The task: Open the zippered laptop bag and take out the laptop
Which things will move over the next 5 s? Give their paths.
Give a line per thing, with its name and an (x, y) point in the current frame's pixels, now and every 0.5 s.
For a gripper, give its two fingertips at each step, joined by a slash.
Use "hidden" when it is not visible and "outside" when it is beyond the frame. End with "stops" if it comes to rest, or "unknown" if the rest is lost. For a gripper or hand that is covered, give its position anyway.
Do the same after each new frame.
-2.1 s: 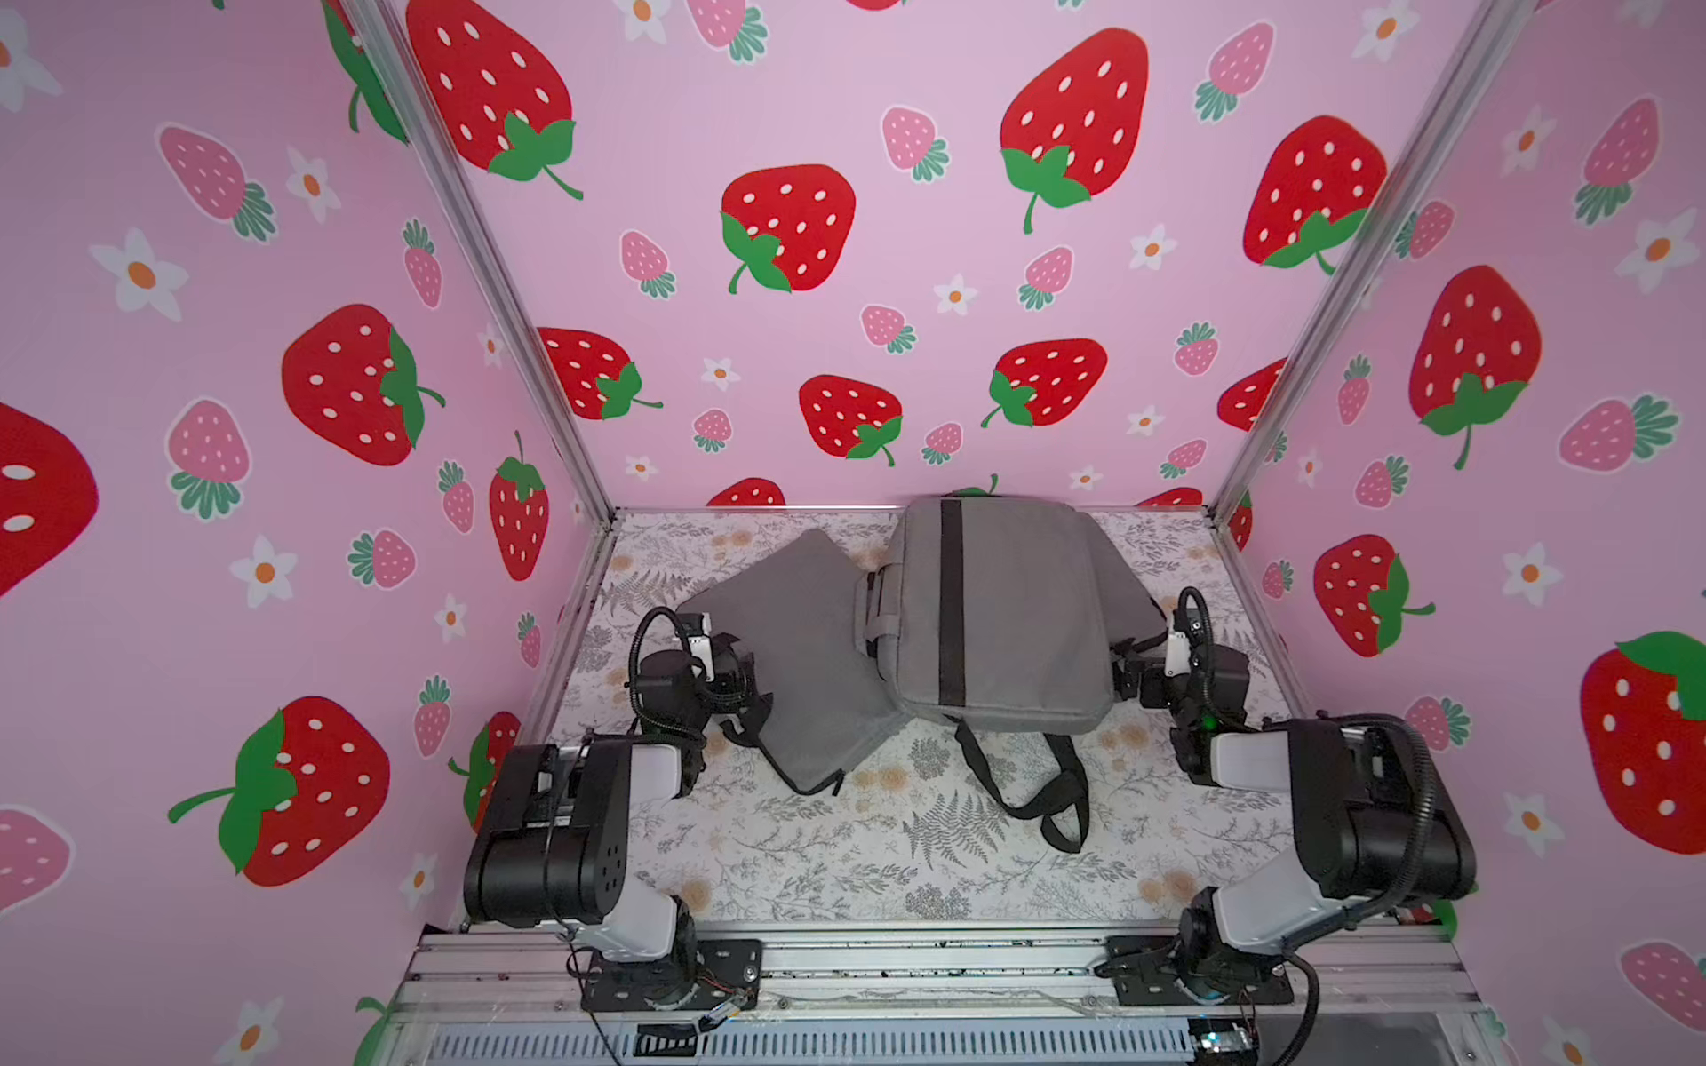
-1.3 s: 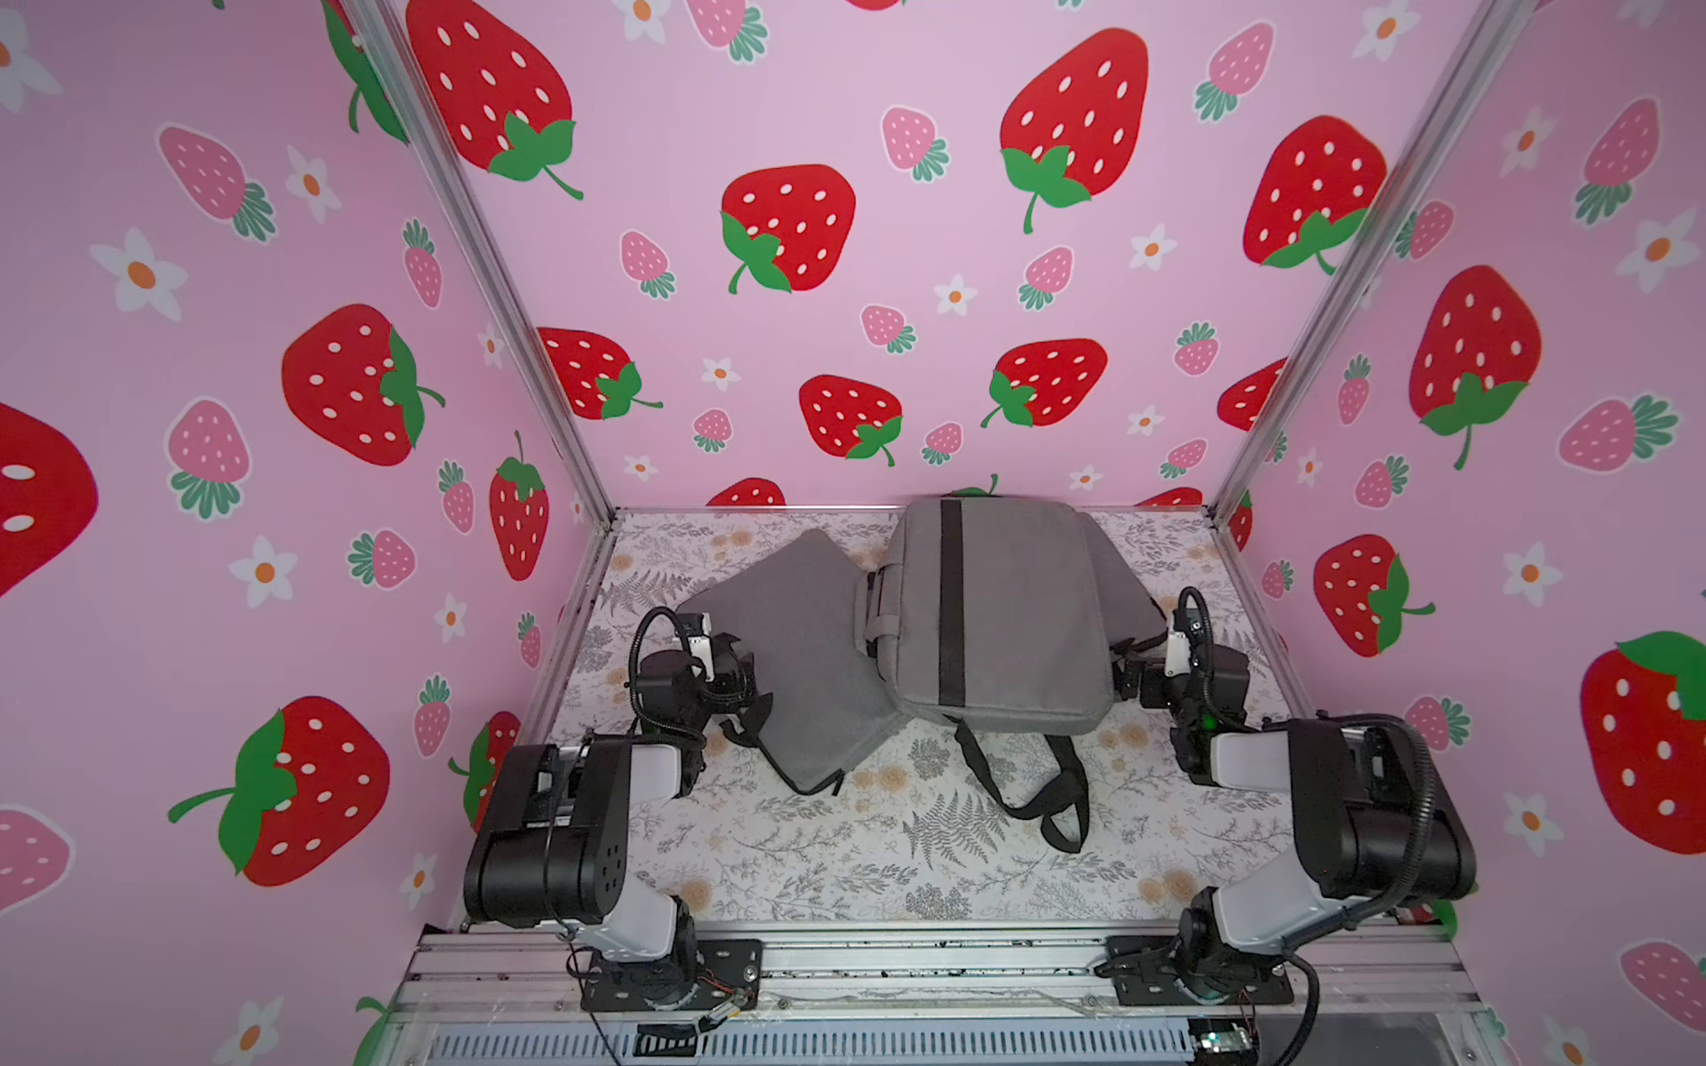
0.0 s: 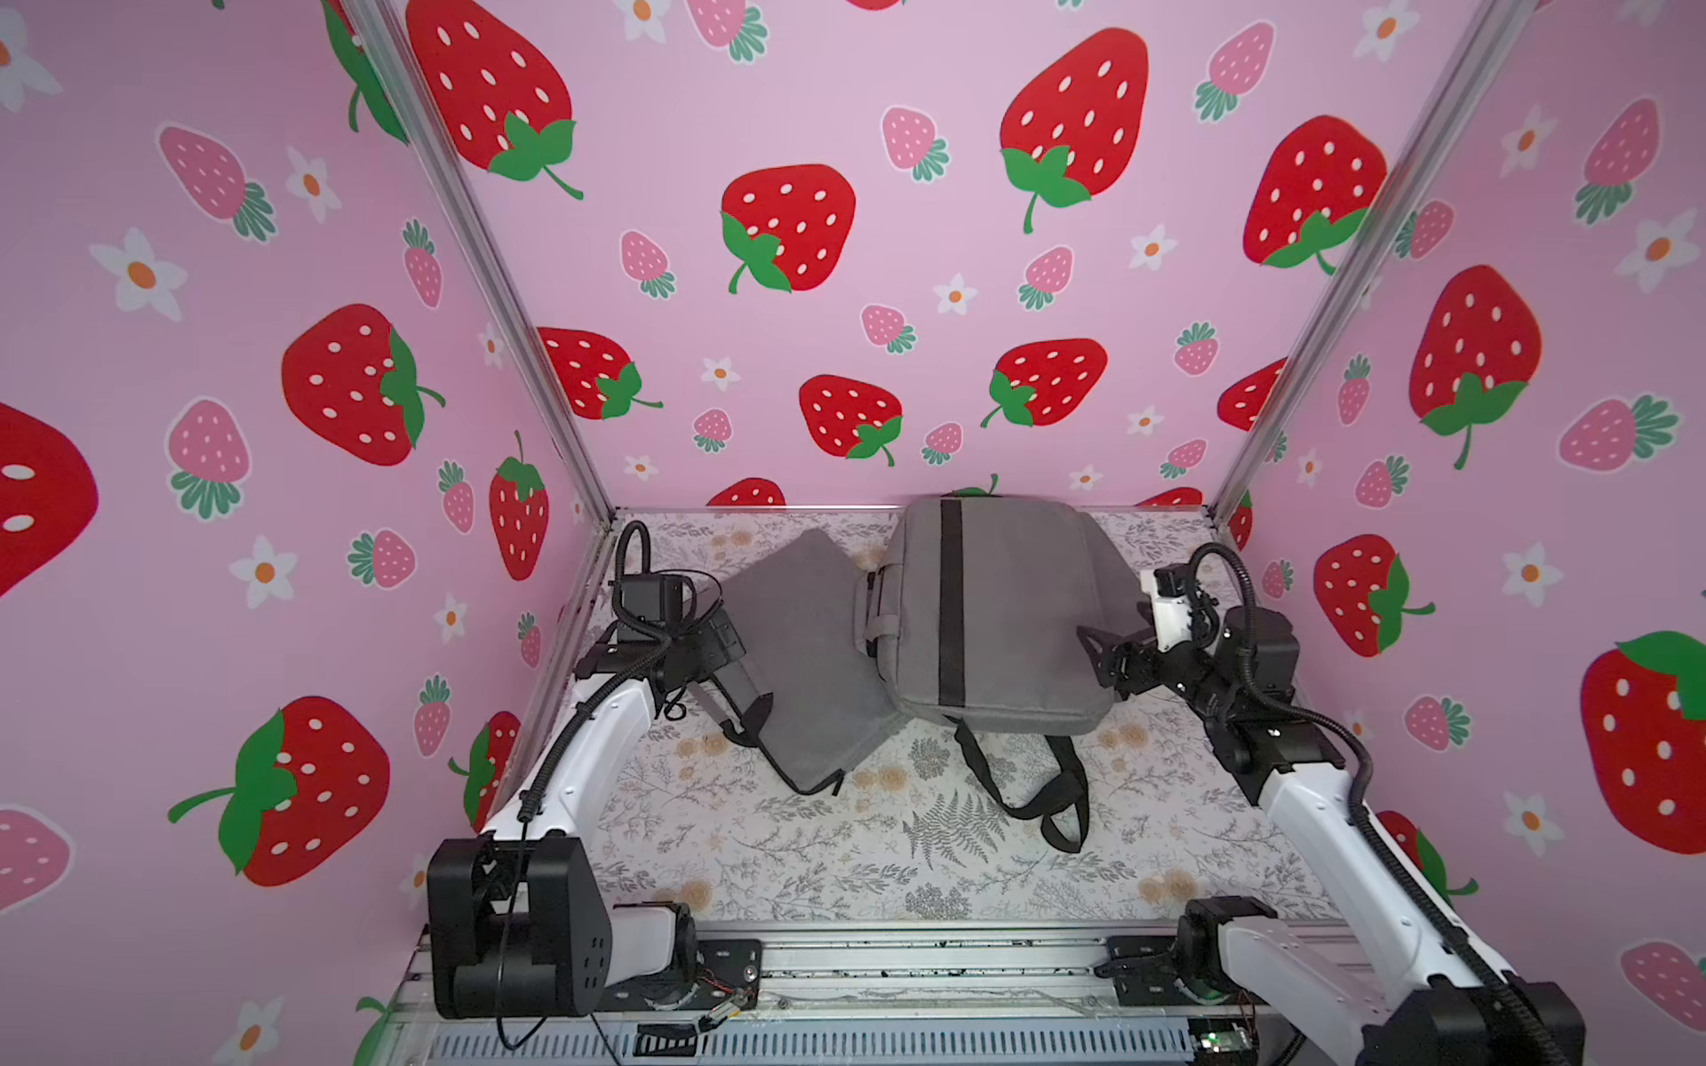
grey zippered laptop sleeve: (802, 653) (802, 653) (802, 653) (802, 653) (802, 653) (802, 653) (800, 654) (786, 663) (756, 680) (746, 670) (745, 661)
robot's left gripper: (671, 669)/(728, 638) (712, 716)/(747, 680) (712, 688)/(748, 654) (728, 690)/(759, 660) (729, 695)/(753, 674) (722, 707)/(749, 685) (741, 686)/(742, 685) (717, 692)/(719, 690) (681, 718)/(683, 716) (684, 727)/(695, 714) (679, 718)/(715, 687)
robot's right gripper: (1078, 629)/(1136, 608) (982, 698)/(1025, 648) (924, 737)/(959, 678) (891, 757)/(920, 692) (873, 763)/(899, 697) (872, 771)/(896, 703) (874, 774)/(892, 710) (863, 765)/(862, 707) (841, 748)/(836, 720) (843, 700)/(842, 690) (846, 694)/(845, 685)

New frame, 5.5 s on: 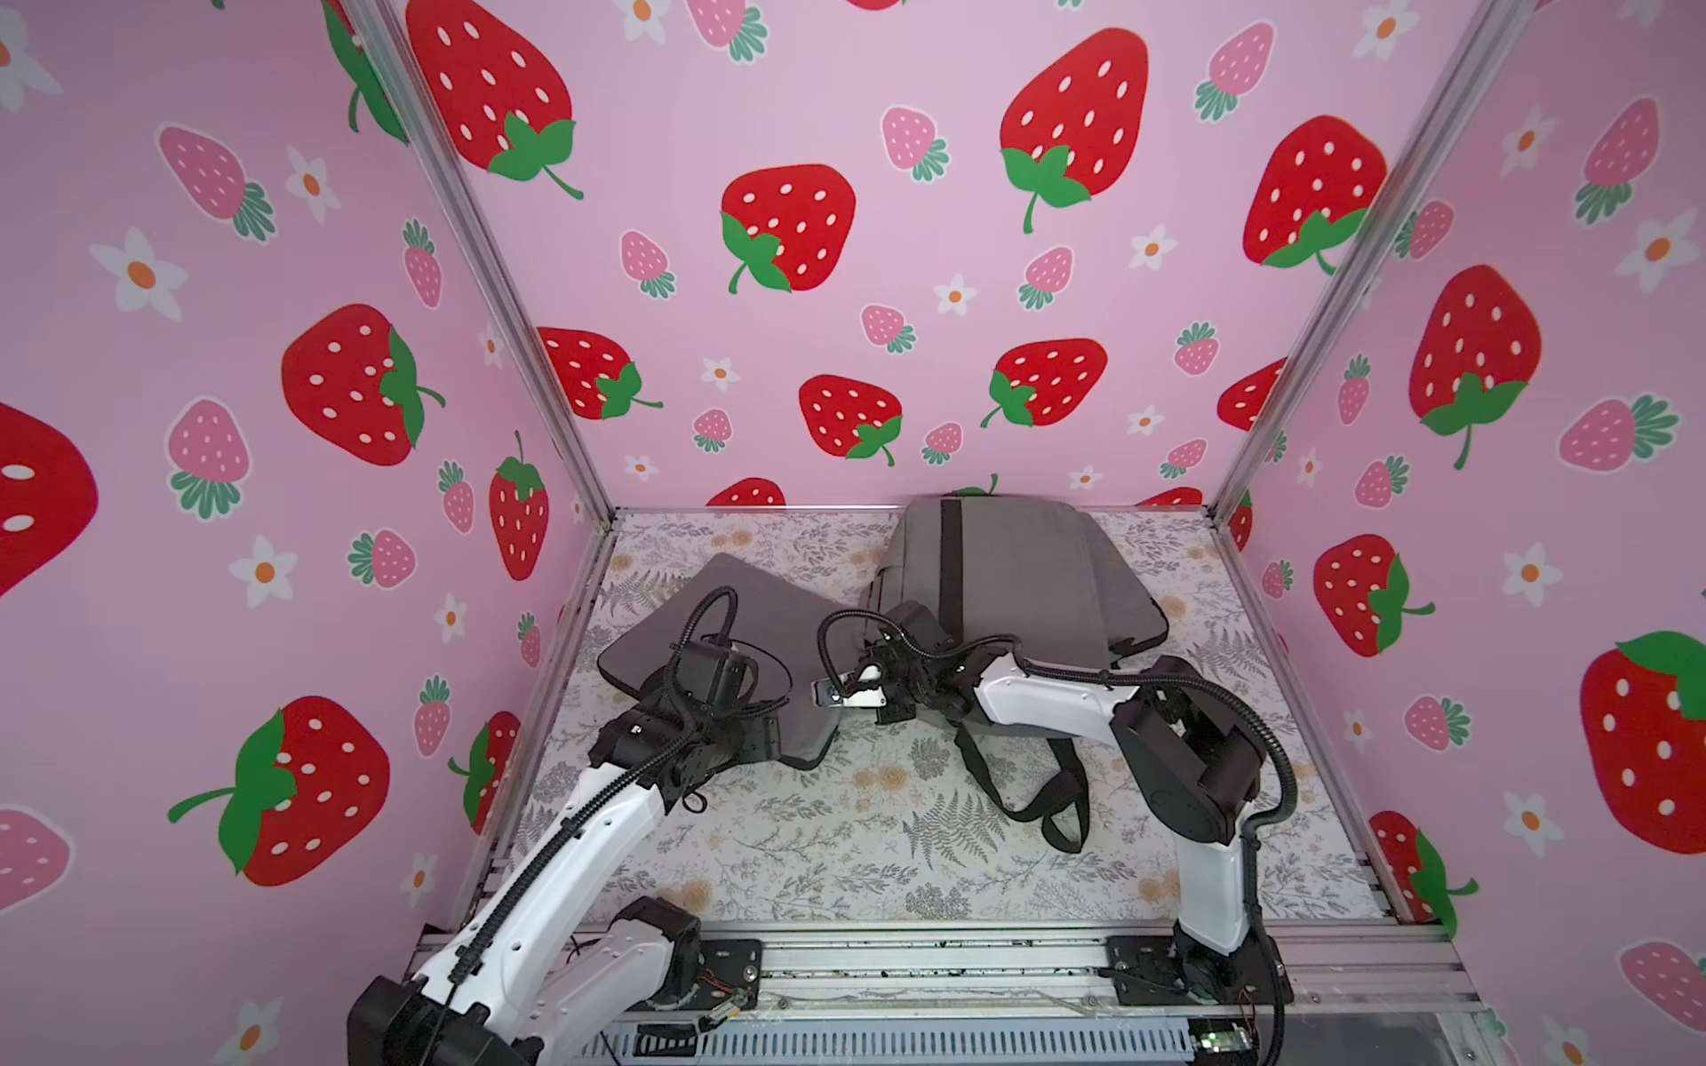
robot's left gripper: (718, 733)/(772, 727) (755, 720)/(791, 763) (768, 705)/(782, 754) (777, 717)/(777, 718) (778, 712)/(778, 713) (780, 720)/(780, 721) (781, 721)/(781, 722) (781, 721)/(781, 723) (782, 724)/(783, 725) stops
robot's right gripper: (851, 688)/(850, 678) (855, 676)/(854, 665) (855, 669)/(855, 657) (854, 671)/(854, 657) (867, 669)/(873, 633) (873, 699)/(887, 672) (850, 736)/(860, 718) (836, 739)/(843, 724) (845, 739)/(847, 734) (841, 749)/(841, 747) (828, 759)/(829, 756)

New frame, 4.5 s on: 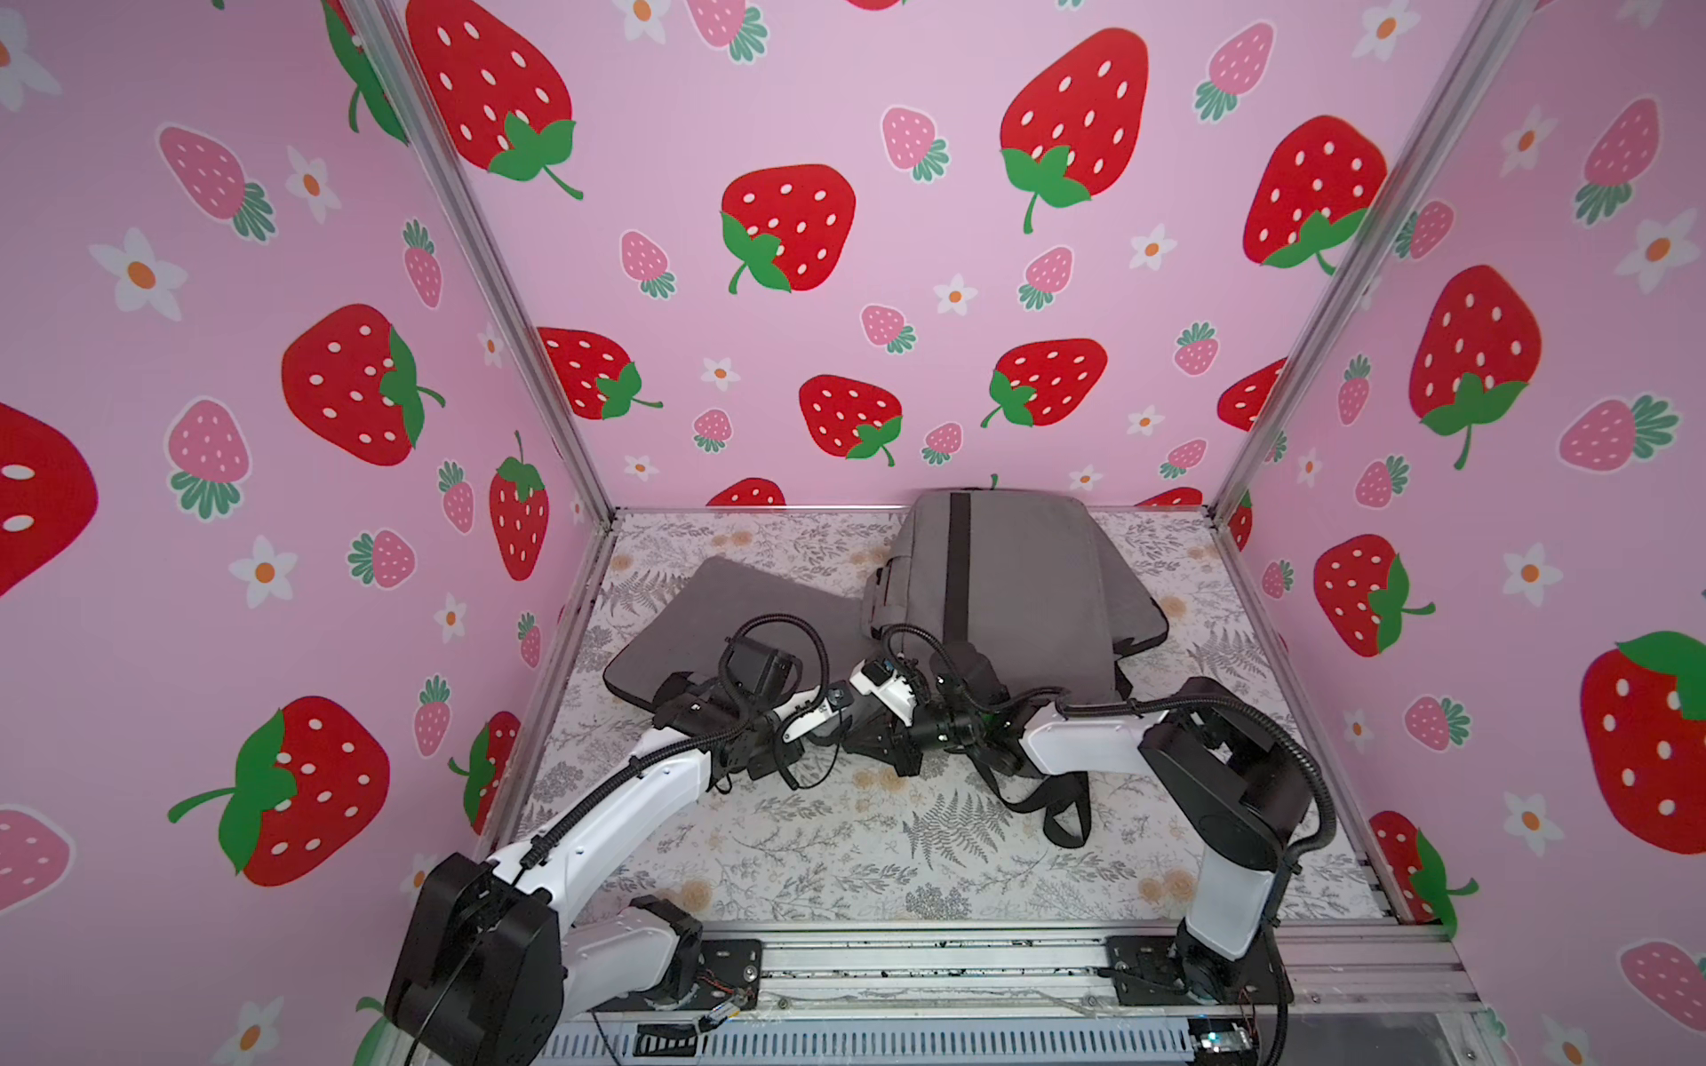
robot's left gripper: (785, 728)/(786, 730) (790, 732)/(791, 734) (792, 732)/(792, 734) (792, 730)/(792, 732) (793, 732)/(794, 735) (788, 725)/(805, 747) (811, 730)/(841, 748) (846, 760)/(875, 772) (845, 761)/(870, 765) (844, 755)/(869, 758) (823, 769)/(848, 770)
robot's right gripper: (842, 747)/(843, 744) (829, 758)/(830, 755) (837, 767)/(841, 759) (862, 726)/(883, 717) (844, 695)/(864, 710) (854, 703)/(856, 705) stops

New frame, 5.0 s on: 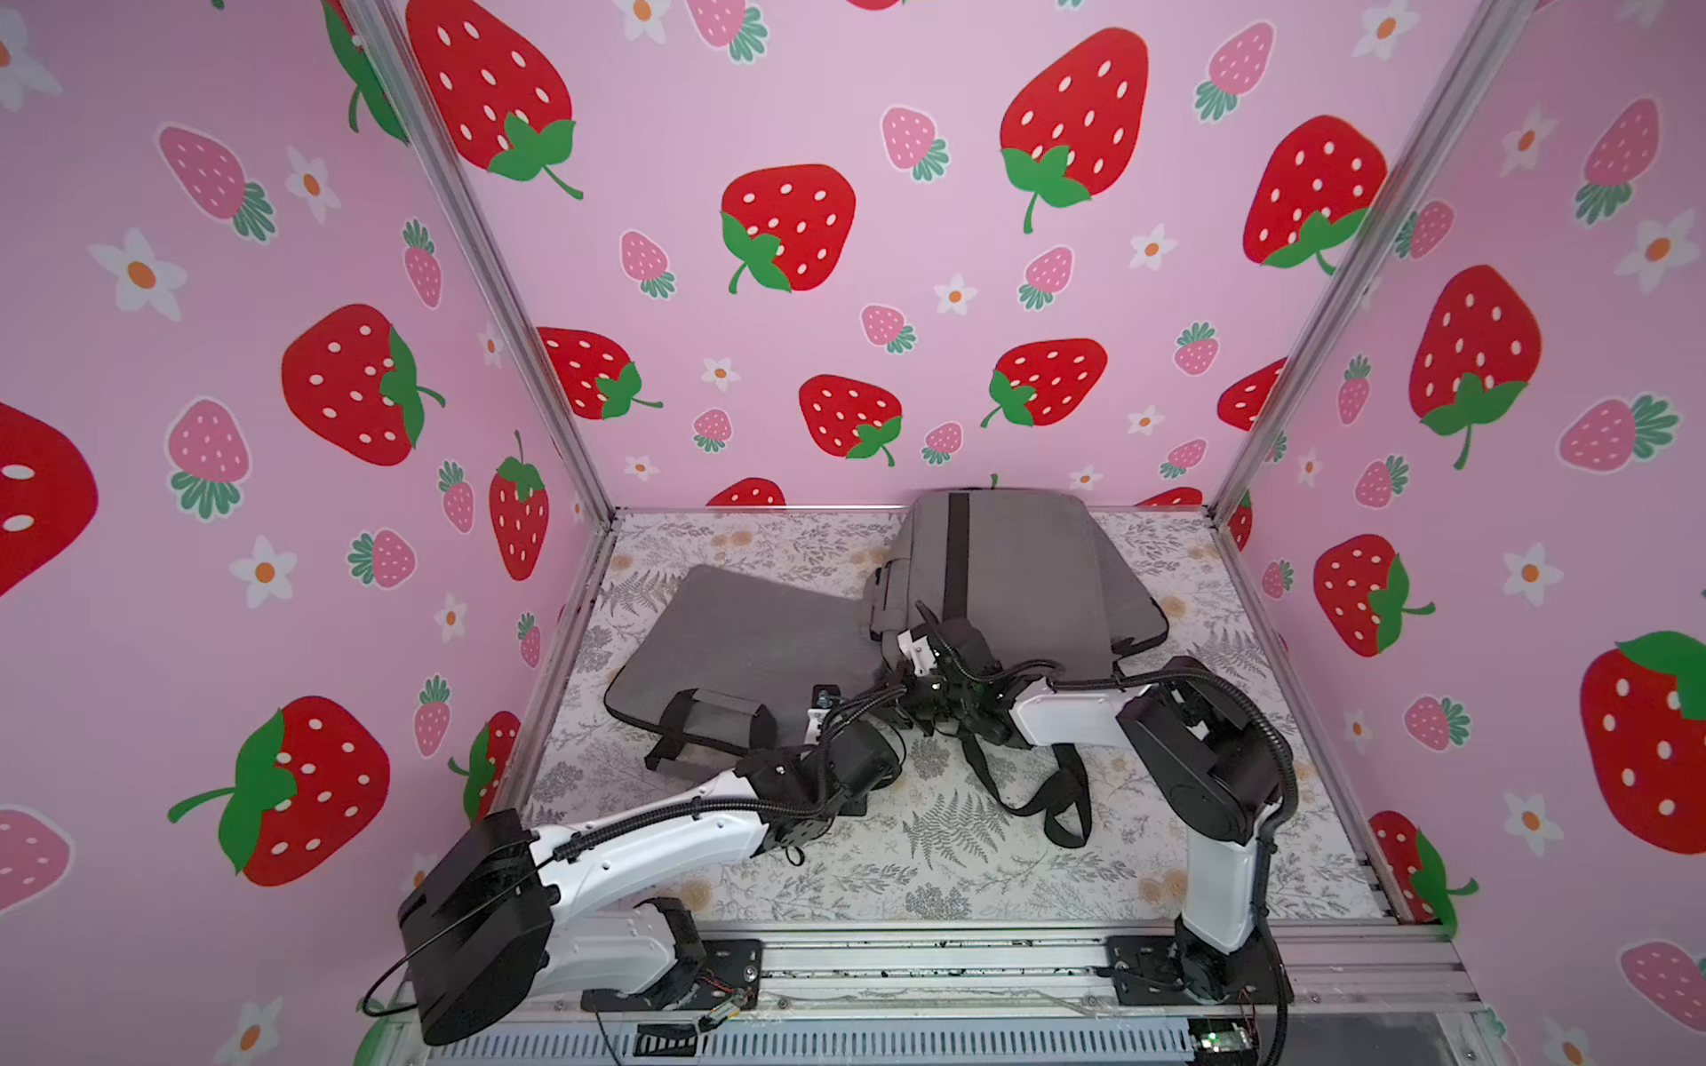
robot's left gripper: (821, 769)/(846, 770) (828, 764)/(853, 764) (837, 773)/(864, 772) (855, 784)/(881, 782) (853, 773)/(874, 769) (840, 772)/(856, 768) (842, 766)/(850, 764) stops

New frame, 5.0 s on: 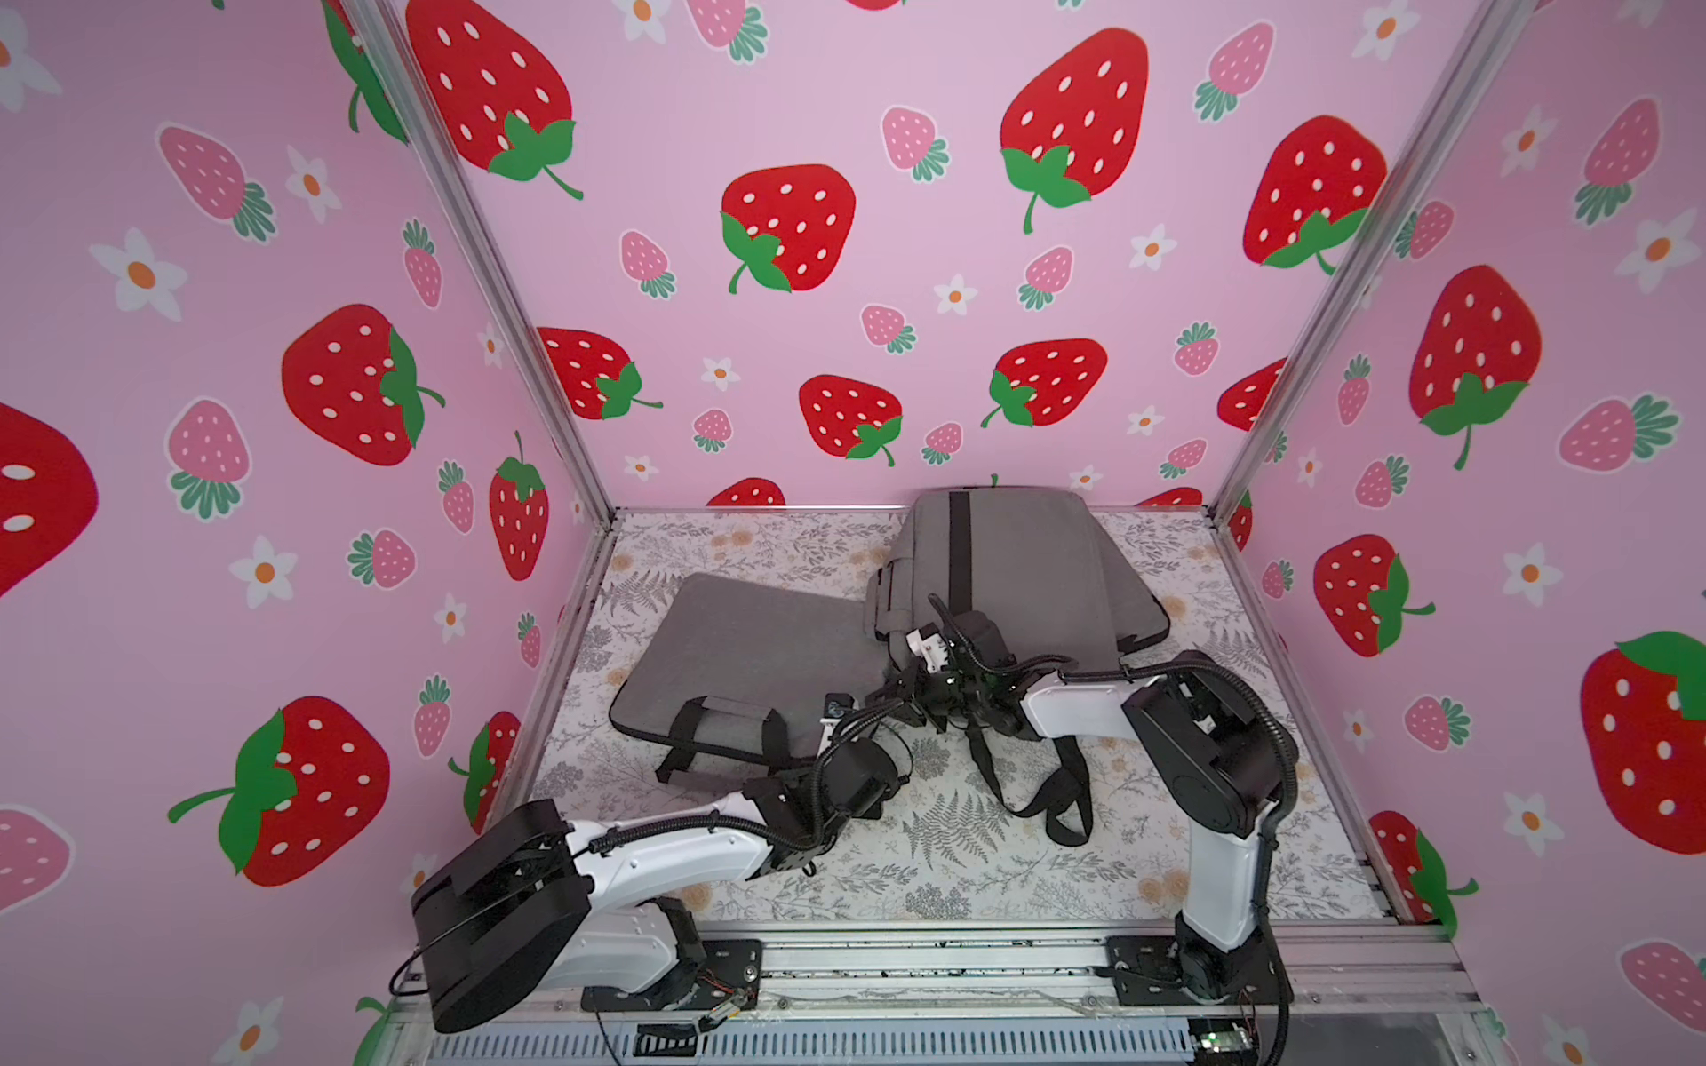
robot's left gripper: (855, 764)/(863, 764) (856, 765)/(868, 767) (859, 761)/(877, 765) (870, 765)/(872, 765) (859, 769)/(859, 769) (822, 771)/(822, 771) (772, 775)/(772, 775) (700, 762)/(700, 762) (639, 750)/(639, 750) (617, 741)/(622, 737) (604, 729)/(651, 697)

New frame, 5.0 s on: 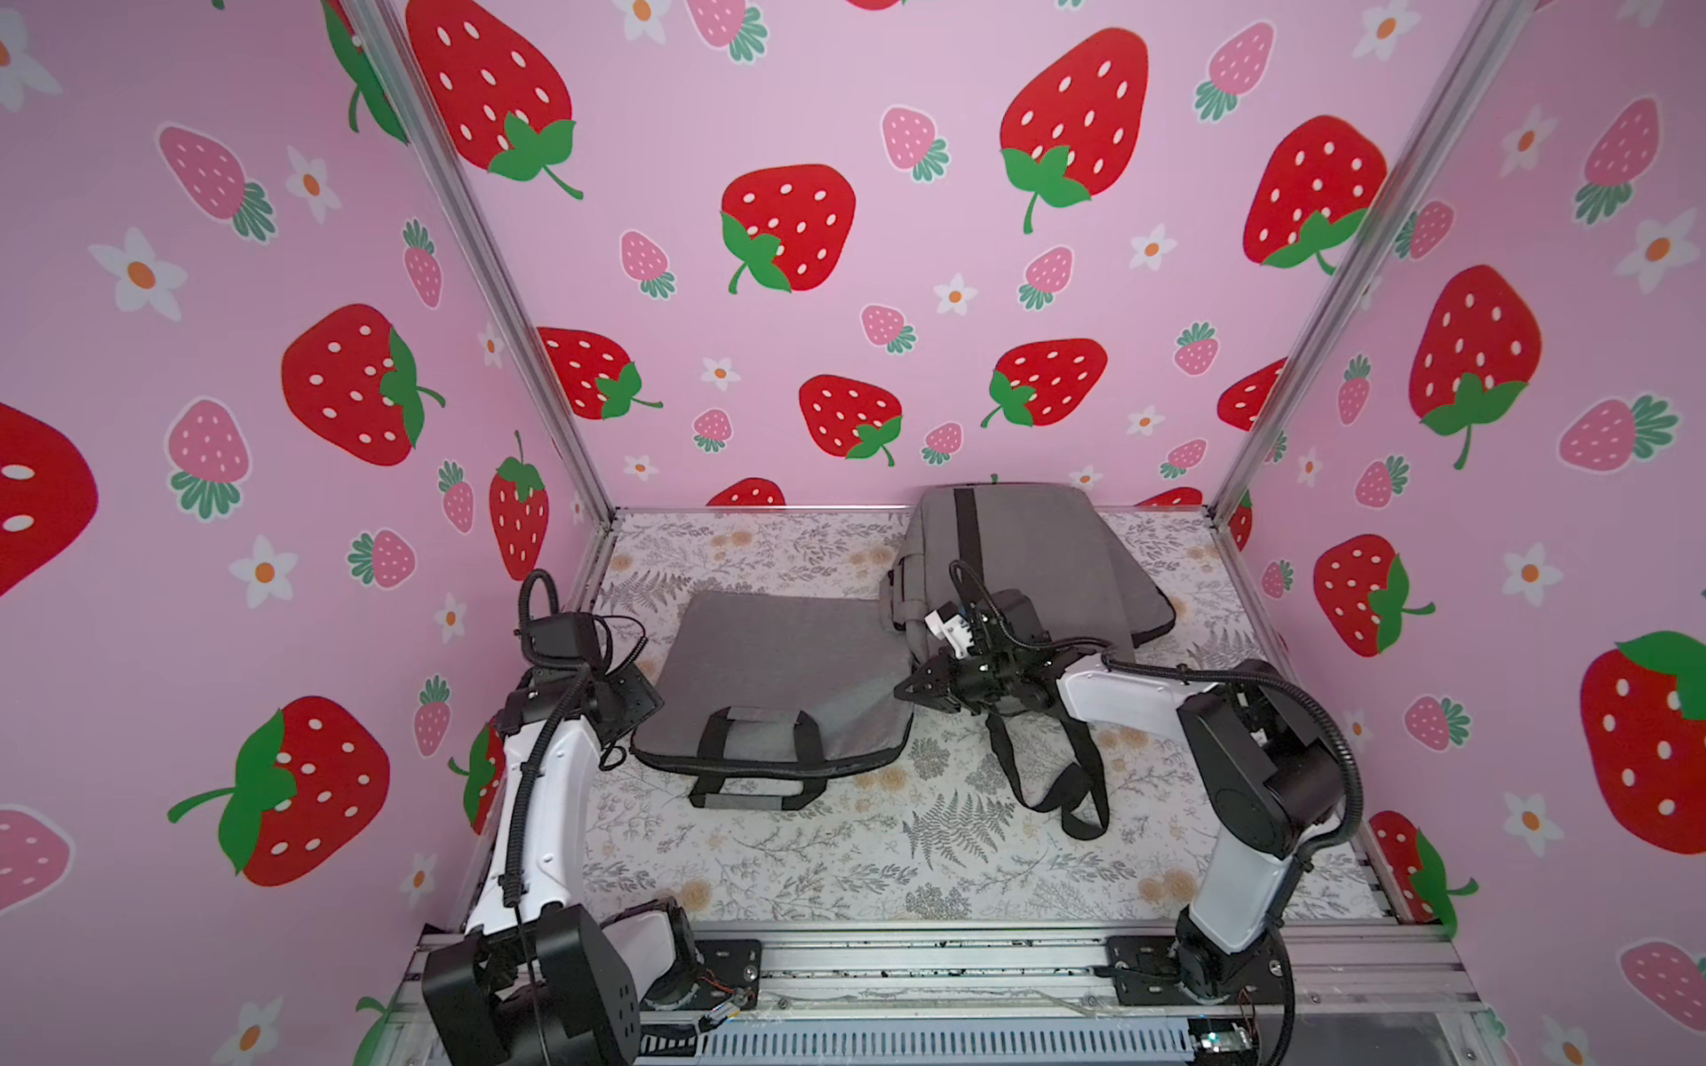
robot's left gripper: (599, 732)/(643, 699) (707, 681)/(761, 692) (749, 709)/(784, 751) (757, 703)/(780, 748) (759, 711)/(761, 714) (763, 699)/(763, 699) (783, 696)/(783, 696) (791, 666)/(792, 666) (809, 638)/(810, 638) stops
robot's right gripper: (898, 691)/(900, 692) (890, 676)/(892, 677) (879, 660)/(881, 661) (878, 654)/(880, 656) (876, 653)/(879, 655) (872, 641)/(876, 644) (857, 604)/(883, 614) (912, 603)/(944, 617) (836, 686)/(865, 701) (801, 663)/(822, 684) (779, 656)/(789, 669)

